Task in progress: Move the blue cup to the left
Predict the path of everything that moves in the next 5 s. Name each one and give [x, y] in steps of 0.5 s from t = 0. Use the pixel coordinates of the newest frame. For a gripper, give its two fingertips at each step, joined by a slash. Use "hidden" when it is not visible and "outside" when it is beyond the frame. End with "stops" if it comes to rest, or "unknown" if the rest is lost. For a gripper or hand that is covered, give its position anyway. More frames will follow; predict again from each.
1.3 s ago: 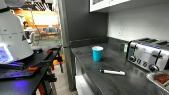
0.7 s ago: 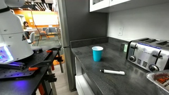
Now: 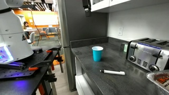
blue cup: [97, 54] [97, 54] [97, 54] [98, 54] [98, 54] [99, 54] [95, 51] [86, 48] [82, 47] [83, 49] [83, 49]
gripper: [89, 16]/[90, 16] [87, 36]/[89, 34] [91, 47]/[93, 42] [95, 52]/[97, 47] [97, 54]/[98, 51] [98, 53]/[98, 52] [97, 49]/[97, 49] [85, 45]/[85, 45] [83, 46]/[83, 46] [84, 48]/[84, 48] [84, 49]/[84, 48]

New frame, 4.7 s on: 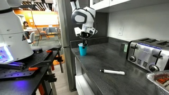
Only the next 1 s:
gripper: [84, 48]/[84, 48] [85, 50]/[84, 48] [86, 48]/[84, 44]

